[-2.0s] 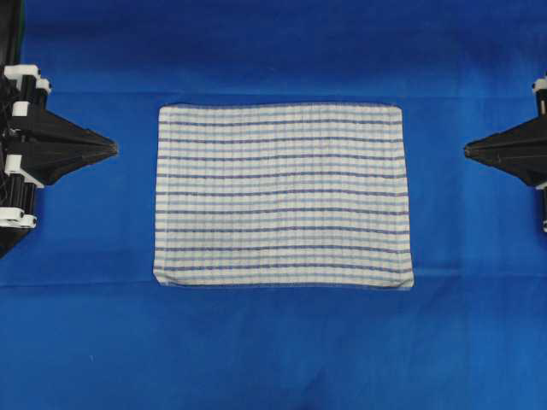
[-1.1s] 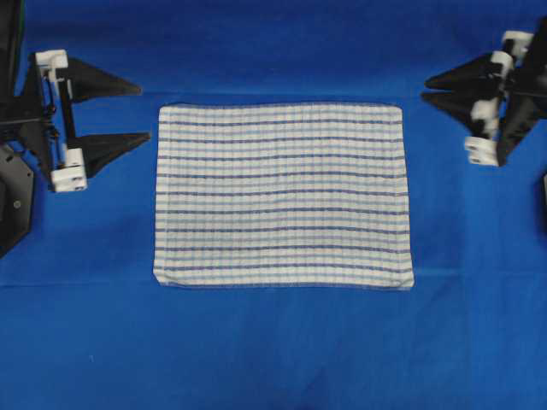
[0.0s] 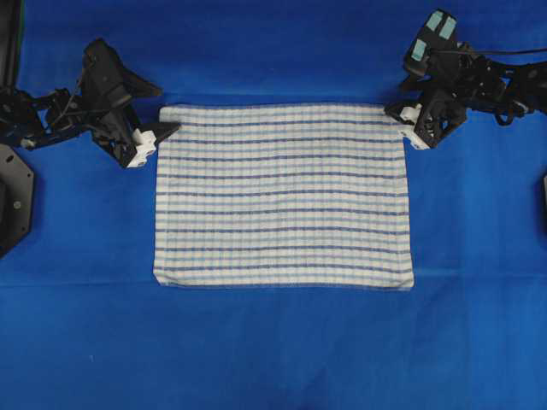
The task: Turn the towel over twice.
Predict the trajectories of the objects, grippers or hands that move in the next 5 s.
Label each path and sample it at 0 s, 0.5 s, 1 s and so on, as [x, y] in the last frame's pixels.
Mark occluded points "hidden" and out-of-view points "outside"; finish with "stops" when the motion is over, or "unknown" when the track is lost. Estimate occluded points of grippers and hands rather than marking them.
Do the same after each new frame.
blue-striped white towel: [282, 196] [282, 192] [284, 180] [285, 80] [285, 20] [289, 44] [292, 108] [284, 161] [282, 182] [281, 187] [281, 187]
robot's left gripper: [161, 108] [161, 114] [167, 101] [140, 2] outside [136, 11] [164, 154] [157, 239] [157, 259] [160, 260] [152, 219]
robot's right gripper: [402, 99] [401, 99] [407, 75] outside outside outside [442, 137] [421, 231] [411, 262] [408, 262] [413, 205]

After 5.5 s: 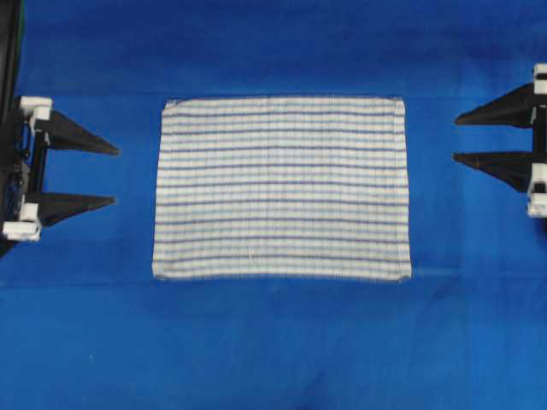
blue-striped white towel: [281, 188] [281, 188] [281, 188] [281, 188] [281, 188] [283, 178] [286, 166] [291, 113] [289, 47] [287, 35] [292, 84]
robot's left gripper: [100, 173] [95, 168] [120, 126] [153, 96] [175, 101] [173, 101] [174, 97] [167, 30] outside outside [157, 128]
robot's right gripper: [476, 141] [475, 144] [447, 103] [415, 85] [405, 95] [405, 96] [406, 90] [437, 15] outside outside [445, 108]

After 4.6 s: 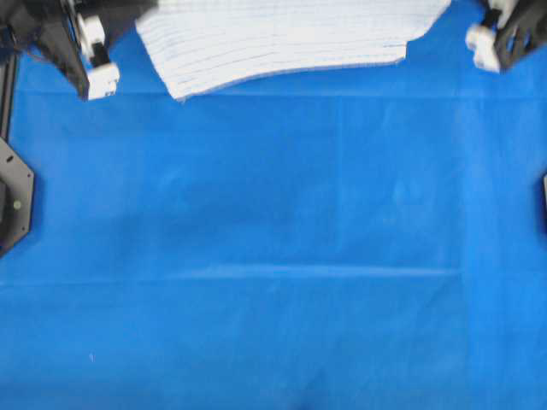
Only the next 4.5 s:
blue-striped white towel: [286, 37] [289, 102] [282, 160] [279, 181] [279, 183] [279, 187] stops
robot's left gripper: outside [161, 163] [162, 250] [159, 263] [160, 264] [158, 238] [111, 157] [100, 143] [69, 149] [66, 155]
robot's right gripper: outside [438, 140] [420, 232] [414, 257] [408, 259] [414, 209] [478, 124] [483, 108] [522, 107] [523, 117]

